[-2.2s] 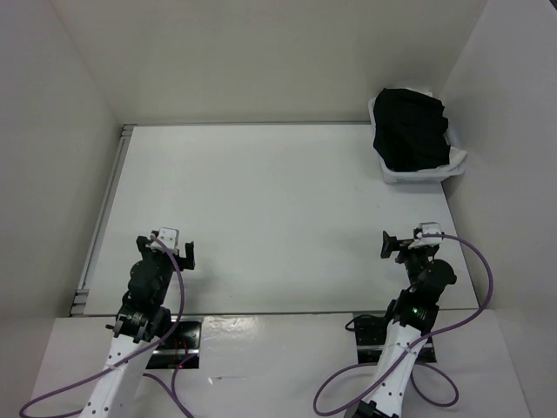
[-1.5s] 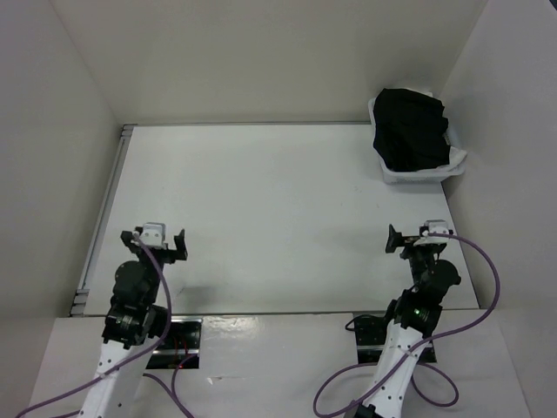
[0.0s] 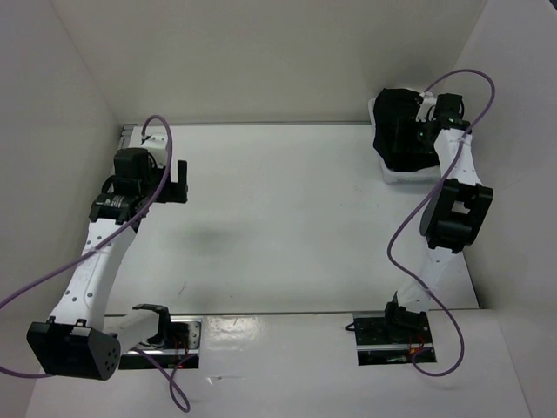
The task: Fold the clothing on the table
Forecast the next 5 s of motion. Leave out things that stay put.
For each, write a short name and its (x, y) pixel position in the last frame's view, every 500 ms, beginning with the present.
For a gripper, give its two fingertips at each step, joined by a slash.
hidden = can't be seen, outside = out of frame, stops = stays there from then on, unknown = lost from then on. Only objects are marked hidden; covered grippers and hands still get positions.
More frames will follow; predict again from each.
black pleated skirt: (409, 130) (389, 140) (369, 150) (344, 171) (294, 246) (294, 247) (292, 248) (289, 230) (286, 201) (285, 194) (288, 217)
robot's left gripper: (155, 184)/(186, 187) (156, 185)/(187, 188) (155, 187)/(187, 190) (155, 187)/(186, 190) (157, 187)/(188, 191) (155, 190)/(186, 193) (152, 196)/(183, 199) stops
robot's right gripper: (392, 150)/(418, 151) (405, 148)/(405, 148) (400, 79)/(400, 79) (354, 100)/(355, 99) (346, 154)/(375, 145) (294, 201)/(309, 178) (283, 236)/(292, 214) (276, 245)/(277, 240) (274, 193)/(274, 193) (286, 187)/(287, 186) (281, 254)/(283, 227)

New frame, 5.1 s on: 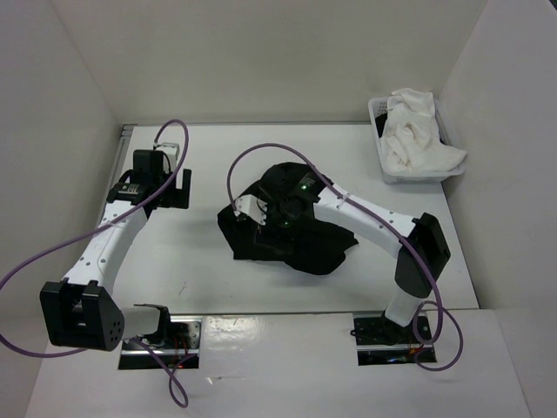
black pleated skirt: (288, 222) (288, 221) (288, 221) (288, 220) (288, 220) (292, 223) (299, 229) (291, 249) (286, 254) (294, 231) (311, 214)
robot's left gripper: (154, 196)/(184, 199) (146, 199)/(177, 200) (138, 201)/(170, 200) (127, 205)/(159, 200) (132, 205)/(163, 200) (155, 195)/(181, 197) (197, 197)/(216, 215) (203, 195)/(215, 218) (217, 203)/(220, 224) (205, 205)/(205, 205) (176, 191)/(189, 203)
robot's right gripper: (278, 253)/(280, 226) (255, 270)/(257, 248) (243, 270)/(247, 247) (245, 266)/(249, 243) (248, 252)/(248, 252) (259, 185)/(260, 185) (260, 202)/(260, 201) (263, 219)/(263, 218) (265, 226)/(265, 225) (282, 186)/(282, 185) (287, 177)/(287, 177)

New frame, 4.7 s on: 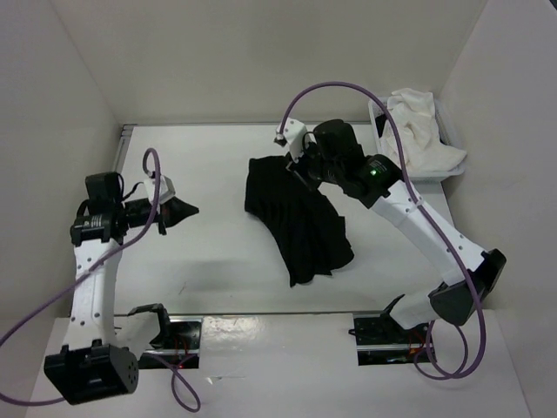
black pleated skirt: (299, 217) (312, 216) (304, 226) (297, 236) (297, 237) (298, 237) (299, 235) (299, 235) (303, 230) (314, 213) (330, 192)
robot's left gripper: (199, 209)/(199, 209) (154, 185)/(178, 196) (147, 188)/(173, 195) (148, 189)/(173, 196) (148, 190)/(174, 197) stops
robot's right gripper: (293, 173)/(293, 172) (268, 193)/(268, 192) (283, 202)/(283, 201) (304, 176)/(326, 162) (275, 193)/(294, 175) (289, 214)/(307, 196) (304, 190)/(325, 176) (308, 190)/(328, 179) (311, 192)/(327, 184) (320, 176)/(320, 176) (308, 121)/(308, 121)

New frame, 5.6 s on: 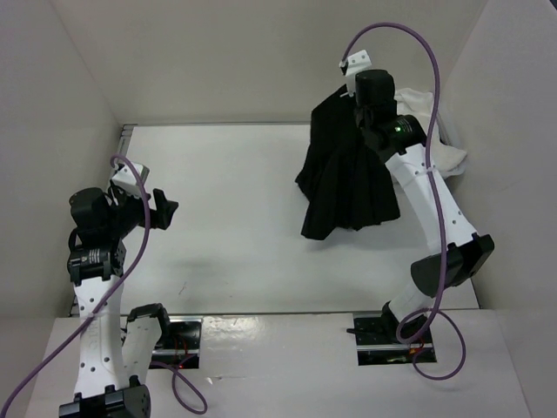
black pleated skirt: (347, 169) (324, 177) (296, 200) (337, 173) (291, 181) (283, 238) (294, 259) stops
robot's left gripper: (152, 194)/(177, 202) (151, 194)/(177, 202) (151, 194)/(177, 202) (150, 194)/(176, 202) (150, 194)/(176, 202) (150, 194)/(176, 202) (172, 200)/(194, 212) (251, 219)/(260, 238) (283, 225)/(291, 240) (285, 224)/(292, 236) (293, 227)/(293, 227)
robot's right gripper: (367, 109)/(367, 109) (303, 132)/(303, 132) (338, 110)/(338, 110) (380, 94)/(380, 94) (289, 133)/(289, 133) (301, 159)/(301, 159) (301, 186)/(301, 186) (308, 184)/(308, 184) stops

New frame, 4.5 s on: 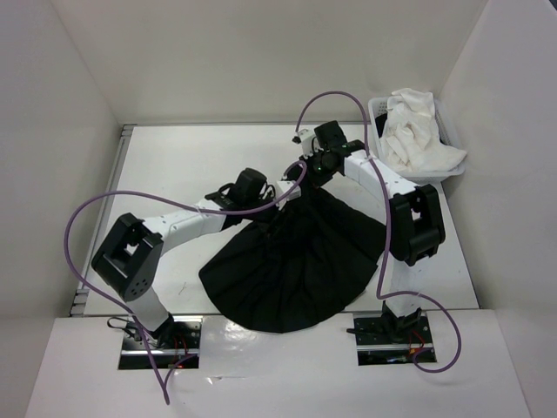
black pleated skirt: (294, 259) (294, 259) (294, 259) (294, 259) (294, 259) (294, 259) (294, 259) (297, 242) (297, 223) (295, 204) (292, 185)
robot's left gripper: (284, 224)/(292, 236) (293, 227)/(293, 227) (285, 216)/(291, 227) (284, 215)/(291, 222) (283, 205)/(292, 211) (289, 213)/(298, 221) (290, 214)/(296, 219) (294, 215)/(294, 215) (236, 160)/(236, 160) (222, 164)/(222, 164) (215, 153)/(215, 153)
robot's right gripper: (309, 185)/(309, 185) (309, 185)/(309, 185) (309, 185)/(309, 185) (309, 186)/(309, 186) (310, 186)/(310, 186) (310, 186)/(310, 186) (310, 186)/(310, 186) (311, 186)/(311, 186) (334, 162)/(334, 162) (338, 157)/(338, 157) (348, 148)/(348, 148)

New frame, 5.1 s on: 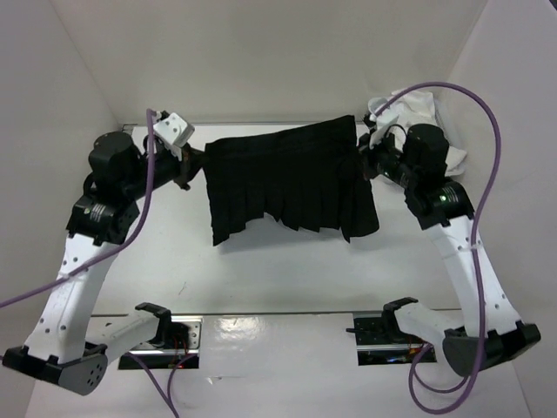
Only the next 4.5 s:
black pleated skirt: (292, 179) (294, 207) (294, 225) (293, 228) (292, 228) (292, 228) (292, 228) (292, 228) (292, 228) (286, 230)
robot's left gripper: (210, 154)/(210, 154) (200, 195)/(200, 195) (221, 187)/(221, 187) (209, 171)/(221, 179) (194, 157)/(215, 164) (192, 166)/(214, 175) (187, 193)/(210, 202) (182, 196)/(206, 205) stops
robot's right gripper: (350, 150)/(350, 150) (352, 178)/(352, 178) (339, 178)/(339, 178) (329, 178)/(338, 174) (337, 156)/(361, 151) (317, 176)/(341, 165) (328, 205)/(350, 188) (340, 242)/(355, 222) (347, 258)/(361, 240) (347, 262)/(347, 262)

